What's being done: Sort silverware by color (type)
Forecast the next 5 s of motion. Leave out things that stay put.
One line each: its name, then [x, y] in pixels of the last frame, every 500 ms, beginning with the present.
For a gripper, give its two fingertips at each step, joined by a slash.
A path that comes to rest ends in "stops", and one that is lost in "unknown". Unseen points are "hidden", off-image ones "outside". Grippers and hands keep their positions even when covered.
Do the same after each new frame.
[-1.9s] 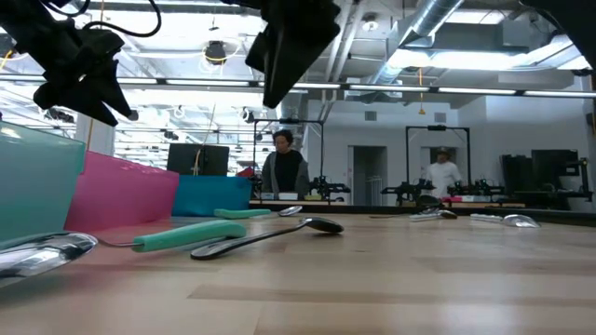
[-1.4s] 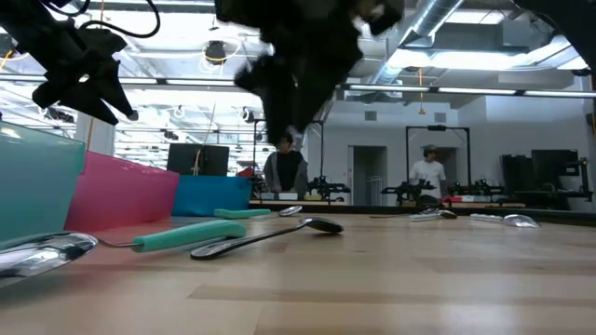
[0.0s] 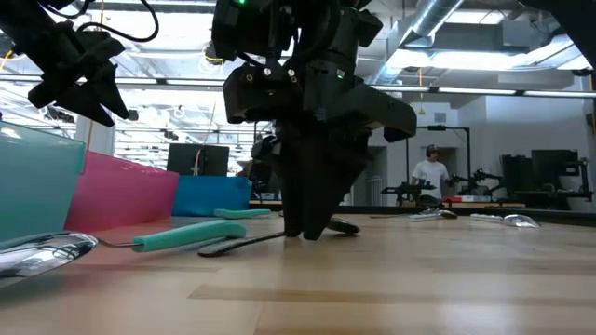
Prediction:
dark metal spoon: [279, 236] [277, 232] [277, 230] [242, 192] [207, 152] [188, 115] hidden hidden hidden [116, 28] [109, 73]
green-handled spoon: [104, 248] [84, 246] [76, 244] [72, 244] stops
robot's right gripper: [314, 245]/[296, 242] [306, 245]/[304, 244] [300, 237]/[298, 237] [257, 192]/[256, 192] [227, 159]/[226, 160] [187, 126]/[187, 127] [126, 42]/[126, 45] outside outside [93, 7]/[93, 8] [95, 65]/[95, 64]

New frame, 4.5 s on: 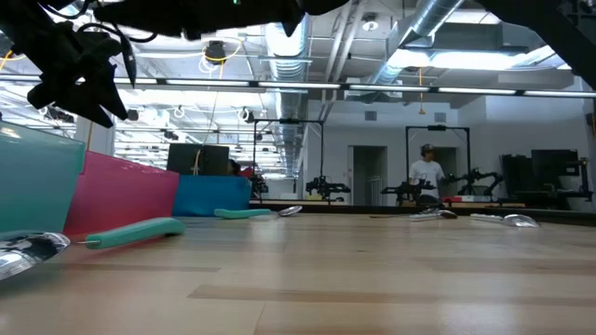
dark metal spoon: [116, 28] [109, 73] [102, 117] hidden hidden hidden hidden hidden hidden hidden hidden
robot's right gripper: [93, 7]/[93, 8] [95, 65]/[95, 64] [113, 108]/[112, 107] [87, 153]/[87, 151] [97, 175]/[96, 171] [98, 176]/[95, 167] [94, 165]/[93, 153] [119, 128]/[123, 125] [201, 86]/[209, 92] [325, 118]/[334, 120] [411, 135]/[418, 134]

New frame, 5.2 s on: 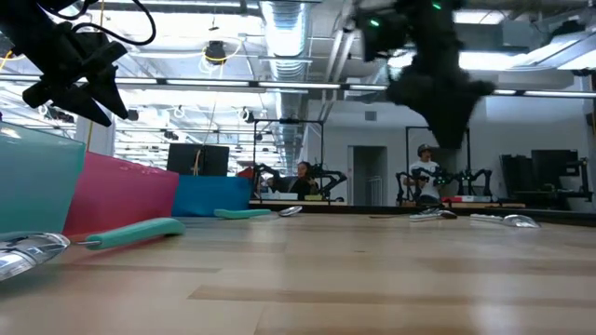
white-handled spoon: [507, 221] [507, 221] [507, 221] [507, 221] [503, 220] [494, 217] [475, 194] [420, 132] [365, 70] [310, 39] [255, 54]
robot's right gripper: [450, 149]/[459, 147] [497, 187]/[519, 182] [489, 207]/[512, 204] [489, 229]/[513, 226] [489, 232]/[503, 230] [492, 231]/[495, 231] [467, 201]/[469, 201] [364, 122]/[365, 124] [335, 45]/[336, 46] [307, 36]/[308, 38] [245, 49]/[245, 51]

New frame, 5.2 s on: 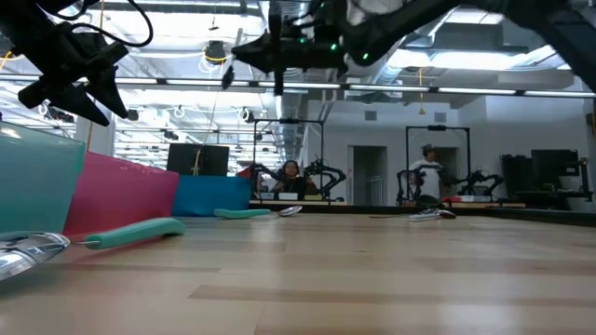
white-handled spoon: [233, 61] [231, 79] [229, 98] [225, 117] [212, 138] [207, 157] [208, 170] [210, 179] [210, 180] hidden hidden
robot's left gripper: [109, 124]/[126, 117] [109, 124]/[125, 118] [109, 124]/[125, 118] [106, 125]/[122, 119] [103, 127]/[119, 121] [103, 127]/[119, 121] [103, 126]/[120, 121] [102, 127]/[119, 121] [100, 128]/[118, 122] [100, 128]/[117, 122] [102, 137]/[119, 131]
robot's right gripper: [230, 49]/[230, 51] [210, 97]/[211, 99] [215, 123]/[216, 124] [223, 109]/[224, 110] [209, 135]/[211, 135] [200, 156]/[202, 156] [204, 162]/[206, 162] [203, 180]/[205, 180] [203, 177]/[207, 177] [203, 177]/[206, 177] [202, 176]/[211, 178]

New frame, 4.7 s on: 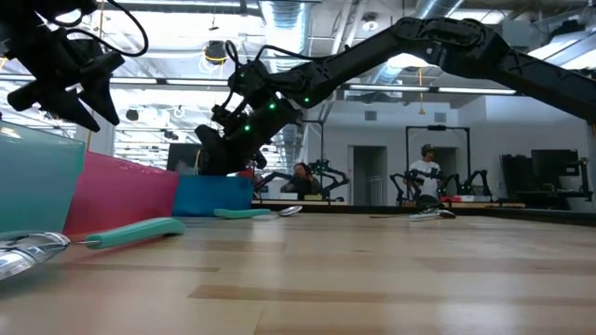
robot's left gripper: [100, 130]/[118, 124] [102, 137]/[120, 131] [144, 108]/[154, 94] [151, 19]/outside [128, 33]/[125, 8] [124, 47]/[123, 22] [121, 53]/[119, 28] [120, 59]/[120, 35] [119, 65]/[121, 43] [118, 70]/[120, 48] [117, 73]/[119, 51]
robot's right gripper: [202, 176]/[207, 177] [203, 172]/[212, 174] [225, 101]/[234, 106] [293, 48]/[298, 54] [360, 62]/[365, 67] [391, 57]/[395, 64] [357, 80]/[361, 88] [257, 119]/[261, 121] [263, 188]/[264, 187] [265, 194]/[264, 189] [258, 211]/[259, 205]

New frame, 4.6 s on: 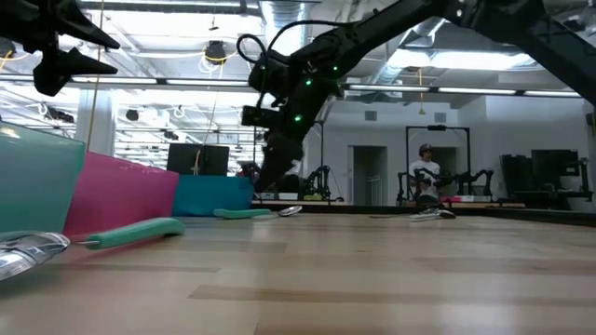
green-handled spoon: [257, 212] [263, 213] [268, 214] [270, 216] [272, 218] [265, 214] [256, 209] [248, 203] [231, 192] [222, 149] [193, 102]
robot's right gripper: [258, 194]/[259, 189] [257, 210]/[258, 205] [260, 216]/[261, 215] [278, 230]/[272, 226] [282, 236]/[270, 230] [285, 249]/[283, 247] [258, 231]/[261, 232] [231, 208]/[236, 210] [206, 188]/[212, 190] [201, 147]/[207, 151] [175, 87]/[180, 93]

